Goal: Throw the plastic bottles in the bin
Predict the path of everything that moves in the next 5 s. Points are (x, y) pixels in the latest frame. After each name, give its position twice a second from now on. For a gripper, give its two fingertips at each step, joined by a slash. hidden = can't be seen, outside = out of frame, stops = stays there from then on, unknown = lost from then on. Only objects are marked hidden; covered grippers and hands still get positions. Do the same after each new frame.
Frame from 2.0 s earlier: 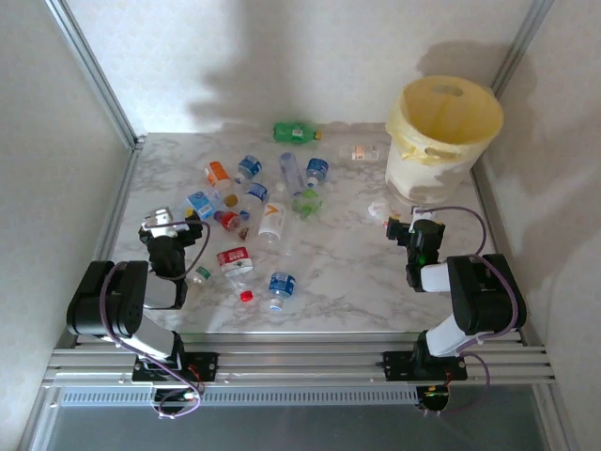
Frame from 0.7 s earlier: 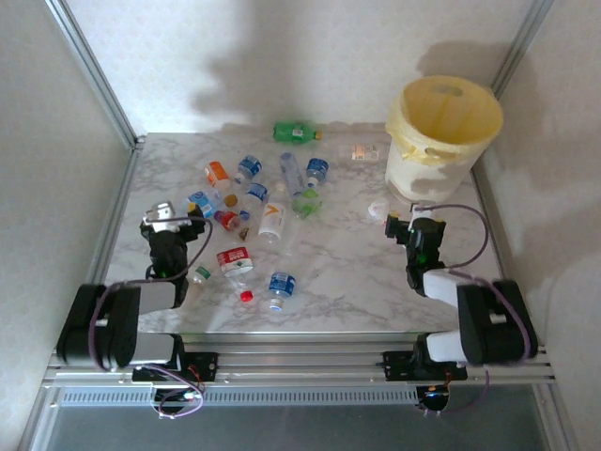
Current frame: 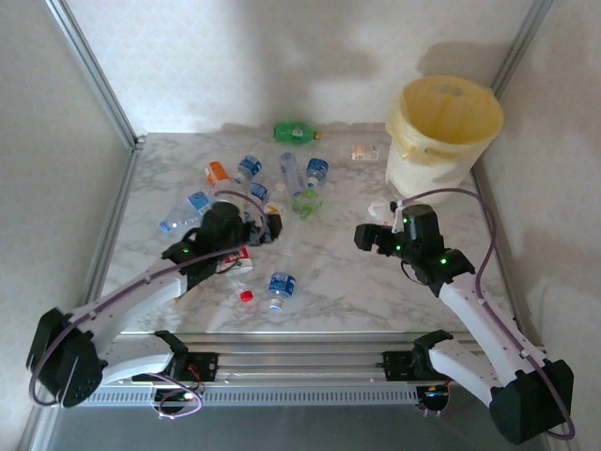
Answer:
clear bottle with blue label and white cap: (283, 278) (283, 278) (283, 277) (301, 266) (324, 253) (326, 253) (330, 250) (372, 200) (423, 138) (445, 102) hidden
robot's left gripper: (244, 218)/(275, 216) (262, 275)/(293, 279) (274, 283)/(292, 286) (307, 260)/(323, 269) (324, 255)/(338, 267) (330, 256)/(342, 268) (329, 253)/(349, 273) (280, 214)/(306, 230) (237, 227)/(268, 232) (223, 234)/(255, 231) (219, 256)/(252, 251)
robot's right gripper: (360, 231)/(391, 234) (351, 245)/(381, 249) (342, 246)/(371, 251) (331, 236)/(353, 243) (331, 238)/(347, 243) (331, 236)/(342, 240) (333, 234)/(342, 238) (362, 195)/(379, 196) (425, 125)/(452, 126) (450, 63)/(478, 65) (420, 97)/(460, 101)

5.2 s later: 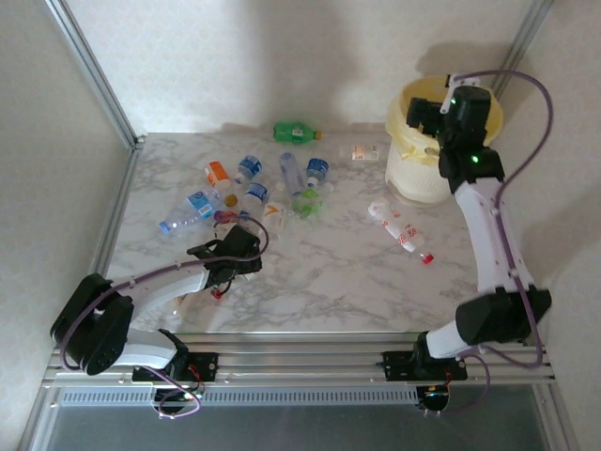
wide clear bottle with red label and red cap: (239, 267) (240, 268) (245, 267) (254, 263) (272, 258) (297, 251) (317, 245) (322, 242) (374, 183) (429, 118) hidden
robot's left gripper: (217, 260)/(250, 256) (226, 262)/(256, 258) (242, 260)/(252, 259) (247, 260)/(253, 259) (281, 234)/(285, 235) (312, 235)/(314, 237) (318, 237)/(320, 240) (313, 228)/(328, 245) (247, 214)/(276, 222) (222, 228)/(253, 227) (222, 232)/(252, 230)
robot's right gripper: (420, 102)/(461, 108) (377, 165)/(412, 167) (372, 185)/(405, 189) (368, 198)/(400, 203) (330, 231)/(351, 231) (327, 234)/(338, 226) (327, 232)/(332, 227) (330, 233)/(331, 232) (377, 188)/(382, 187) (432, 114)/(439, 113) (472, 53)/(479, 54)

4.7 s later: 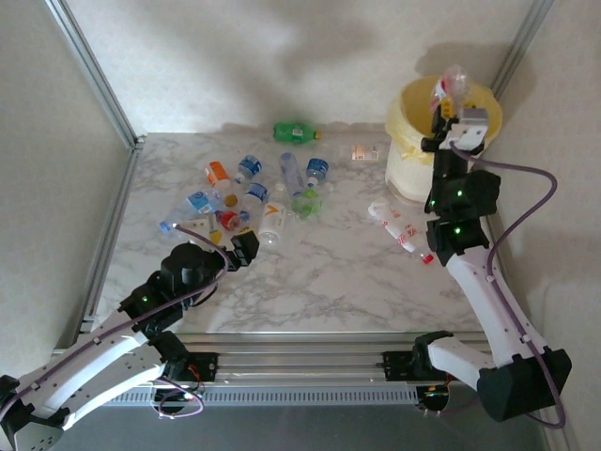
slim bottle with white and red label and red cap: (399, 230) (399, 230) (399, 230) (399, 230) (399, 230) (399, 230) (399, 230) (401, 227) (400, 222) (384, 210) (352, 212)
robot's left gripper: (220, 231)/(251, 229) (229, 233)/(258, 232) (240, 234)/(268, 234) (245, 225)/(270, 230) (242, 219)/(265, 229) (241, 221)/(265, 230) (242, 222)/(267, 230) (244, 221)/(269, 230) (253, 219)/(278, 228) (268, 215)/(290, 223) (293, 209)/(314, 217)
robot's right gripper: (451, 96)/(458, 96) (440, 56)/(468, 60) (415, 127)/(453, 132) (386, 222)/(420, 226) (383, 244)/(415, 243) (392, 251)/(421, 245) (394, 247)/(418, 241) (401, 241)/(414, 237) (402, 235)/(409, 234) (380, 225)/(387, 224) (353, 232)/(359, 230)

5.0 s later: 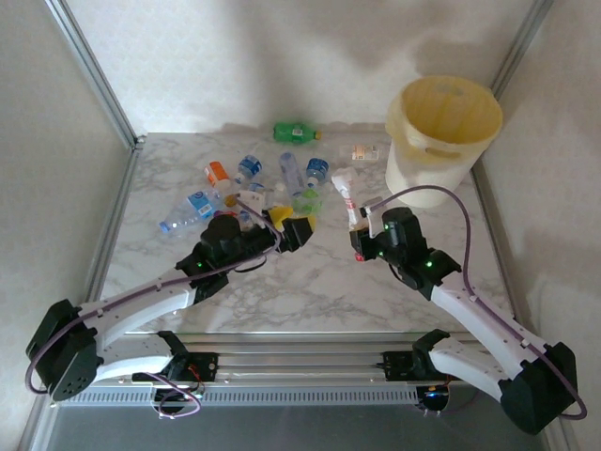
slim bottle with white and red label and red cap: (352, 212) (327, 222) (321, 228) (318, 230) (317, 230) (316, 231) (316, 233) (314, 234) (313, 234) (321, 224) (357, 183)
robot's left gripper: (293, 209)/(313, 217) (308, 201)/(327, 205) (300, 203)/(322, 203) (303, 204)/(316, 204) (302, 205)/(315, 204) (300, 200)/(314, 199) (302, 208)/(316, 208) (302, 208)/(317, 208) (300, 209)/(315, 209) (277, 201)/(305, 200) (224, 203)/(252, 200)
robot's right gripper: (353, 232)/(360, 230) (334, 244)/(340, 240) (331, 247)/(336, 242) (329, 250)/(334, 245) (314, 253)/(329, 238) (313, 242)/(327, 230) (314, 240)/(333, 224) (308, 245)/(324, 230) (308, 234)/(315, 228) (311, 220)/(318, 215) (356, 191)/(362, 188)

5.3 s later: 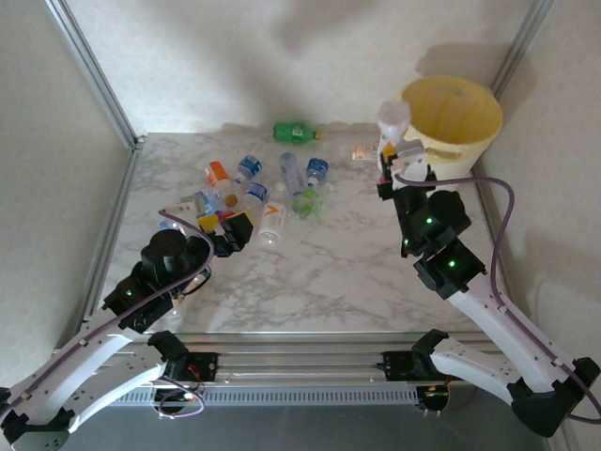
slim bottle with white and red label and red cap: (391, 143) (429, 75) (456, 28) hidden hidden hidden hidden hidden hidden hidden hidden
bottle with white and orange label: (272, 217) (272, 217) (272, 217) (272, 217) (272, 217) (272, 217) (272, 217) (271, 219) (281, 207) (299, 205) (319, 217)
robot's left gripper: (217, 215)/(246, 211) (220, 217)/(250, 215) (226, 219)/(255, 217) (228, 226)/(259, 219) (256, 208)/(289, 205) (259, 207)/(287, 209) (260, 214)/(285, 217) (264, 219)/(282, 222) (264, 214)/(282, 216) (289, 205)/(306, 213) (315, 224)/(328, 235)
robot's right gripper: (391, 145)/(398, 143) (423, 84)/(431, 84) (453, 34)/(464, 34) (418, 99)/(460, 101) (377, 191)/(410, 195) (374, 222)/(406, 229) (371, 227)/(402, 234) (369, 228)/(400, 235) (363, 226)/(391, 233) (349, 218)/(370, 221) (339, 219)/(354, 216)

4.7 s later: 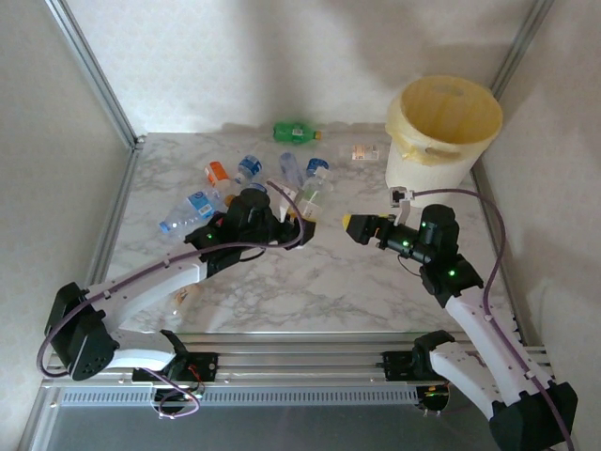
bottle with white and orange label: (307, 209) (328, 223) (334, 230) (334, 230) (338, 232) (349, 232) (364, 223) (388, 195) (424, 130) (451, 80) hidden
robot's left gripper: (299, 213)/(314, 222) (320, 226)/(332, 238) (327, 232)/(338, 245) (328, 232)/(339, 245) (317, 222)/(339, 247) (294, 211)/(319, 232) (280, 209)/(307, 227) (277, 207)/(304, 226) (273, 217)/(300, 233) (270, 221)/(297, 235) (275, 219)/(304, 226)
robot's right gripper: (344, 218)/(362, 218) (337, 219)/(350, 216) (335, 219)/(345, 216) (336, 219)/(343, 216) (339, 221)/(348, 220) (348, 220)/(361, 219) (357, 216)/(372, 214) (381, 192)/(402, 189) (408, 122)/(436, 119) (434, 79)/(463, 78) (425, 92)/(463, 92)

